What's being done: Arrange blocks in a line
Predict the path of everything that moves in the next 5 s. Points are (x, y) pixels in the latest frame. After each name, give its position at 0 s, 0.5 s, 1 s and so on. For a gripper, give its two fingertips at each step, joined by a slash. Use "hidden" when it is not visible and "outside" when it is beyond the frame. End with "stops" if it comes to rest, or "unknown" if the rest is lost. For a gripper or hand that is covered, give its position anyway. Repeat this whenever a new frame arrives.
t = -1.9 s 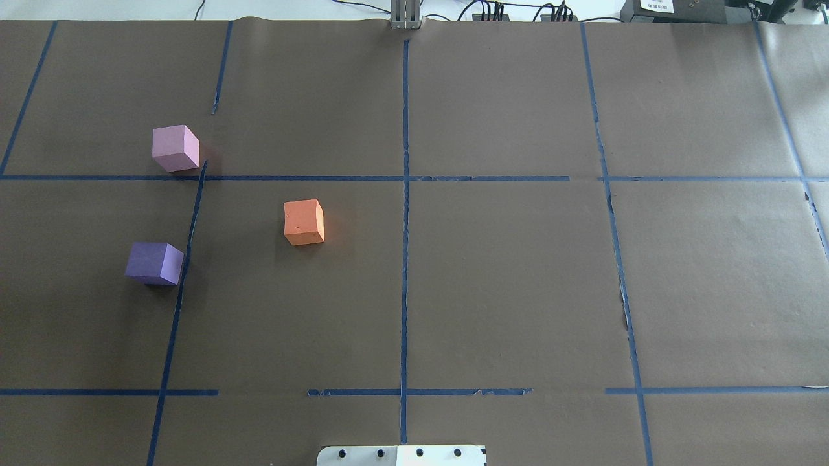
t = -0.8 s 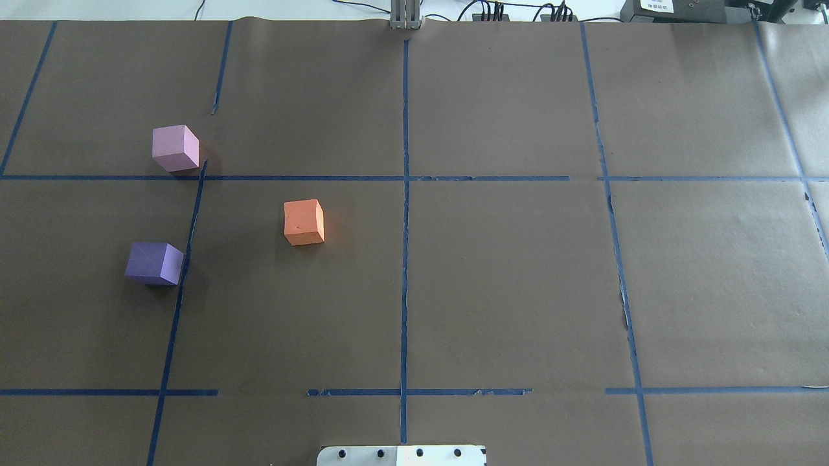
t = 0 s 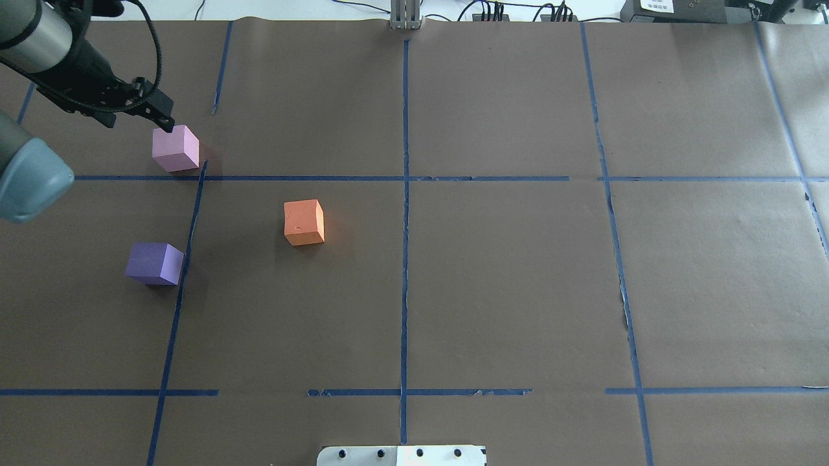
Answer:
orange block: (304, 221) (304, 221) (304, 221) (304, 221) (304, 221) (304, 221) (305, 221) (301, 217) (268, 196) (202, 186) (170, 183)
black robot gripper: (110, 126)/(170, 131) (169, 165)/(228, 163) (228, 204)/(286, 196) (259, 218)/(315, 207) (274, 223)/(327, 212) (277, 226)/(329, 216) (282, 233)/(332, 223) (280, 224)/(321, 218) (246, 202)/(290, 197) (178, 189)/(223, 189) (146, 184)/(190, 186)

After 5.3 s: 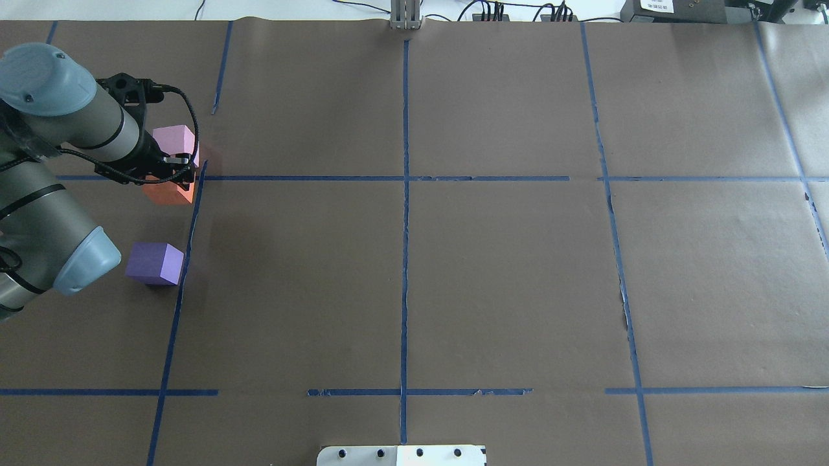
orange block: (168, 184) (167, 189) (167, 195) (162, 199) (164, 203) stops
black robot gripper: (144, 185)/(188, 188) (143, 190)/(187, 194) (142, 196)/(185, 200) (137, 200)/(180, 205) (129, 191)/(177, 194) (121, 182)/(173, 183) (97, 160)/(153, 162) outside outside outside outside

